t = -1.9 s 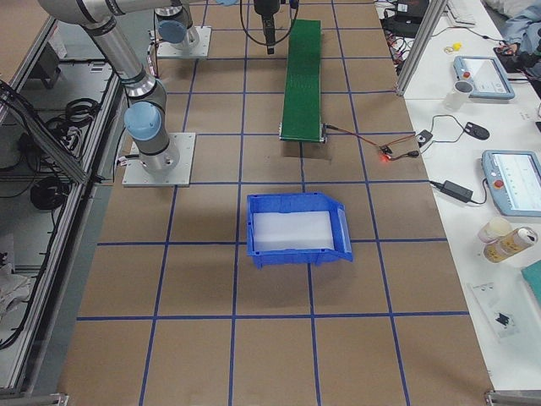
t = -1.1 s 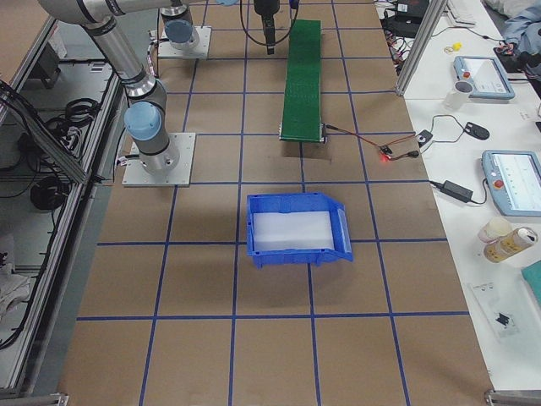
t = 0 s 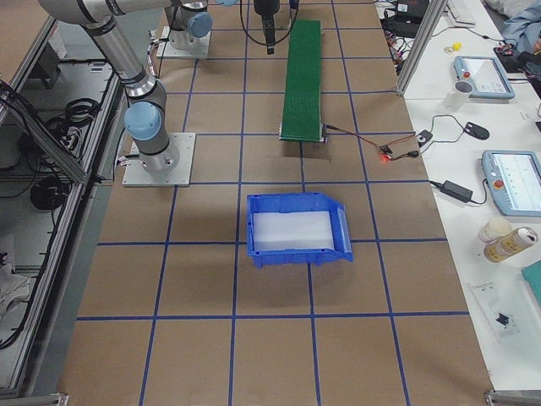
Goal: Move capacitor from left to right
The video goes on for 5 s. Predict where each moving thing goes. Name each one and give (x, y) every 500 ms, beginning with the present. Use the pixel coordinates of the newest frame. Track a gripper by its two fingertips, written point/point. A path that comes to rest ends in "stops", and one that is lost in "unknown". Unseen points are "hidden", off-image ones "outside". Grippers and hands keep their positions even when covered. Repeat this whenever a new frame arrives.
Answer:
robot's left gripper: outside outside outside/(276, 3) outside/(276, 3) outside/(274, 6) outside/(273, 7) (272, 1)/(272, 7) (271, 2)/(272, 6) outside outside (304, 2)/(303, 5)

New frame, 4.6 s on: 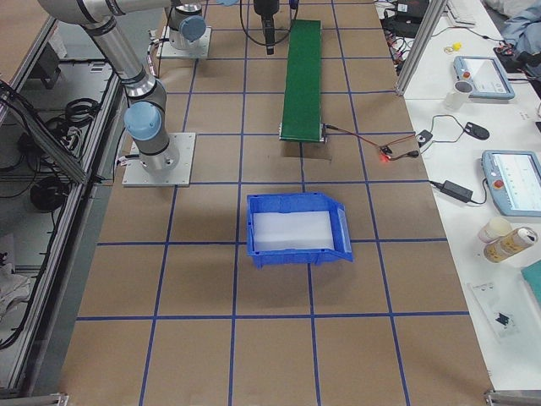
robot's left gripper: outside (304, 4)/(304, 7) (306, 16)/(306, 18) (305, 21)/(305, 24) (301, 8)/(302, 18) outside/(292, 0) outside stops
robot's right gripper: (268, 39)/(271, 54) (268, 39)/(271, 54) (268, 39)/(271, 54) (270, 40)/(273, 56) (277, 45)/(280, 61) (291, 59)/(295, 75) (302, 85)/(305, 102) (301, 99)/(304, 116) stops

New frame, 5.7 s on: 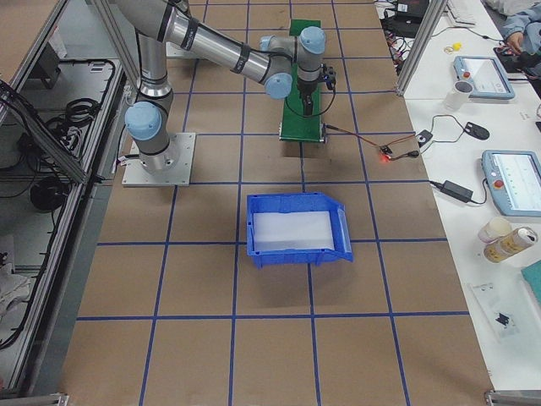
dark cylindrical capacitor: hidden hidden hidden hidden hidden hidden (303, 105) (303, 111) (302, 117) (309, 123) (309, 152)
robot's right gripper: (303, 99)/(306, 116) (303, 99)/(306, 117) (303, 99)/(306, 117) (305, 98)/(308, 115) (307, 98)/(310, 115) (308, 98)/(310, 115) (307, 98)/(310, 116) (305, 103)/(308, 119) (298, 113)/(300, 125) (302, 121)/(303, 127) (310, 137)/(311, 143)

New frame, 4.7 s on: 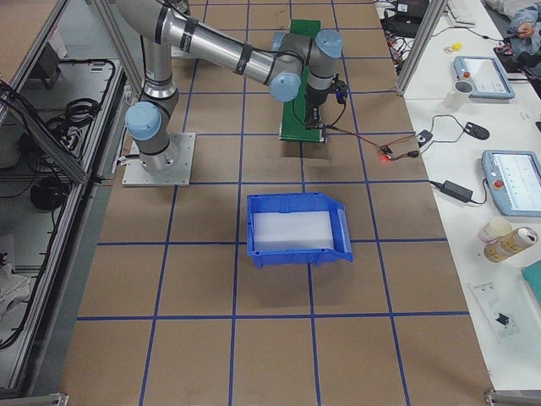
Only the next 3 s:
dark cylindrical capacitor: (313, 125) (307, 168) (301, 211) (290, 224) (278, 237) (273, 243) (273, 243)
robot's right gripper: (307, 123)/(308, 129) (307, 156)/(309, 163) (294, 210)/(297, 218) (290, 213)/(297, 230) (287, 162)/(296, 186) (284, 96)/(291, 116) (281, 59)/(285, 76)

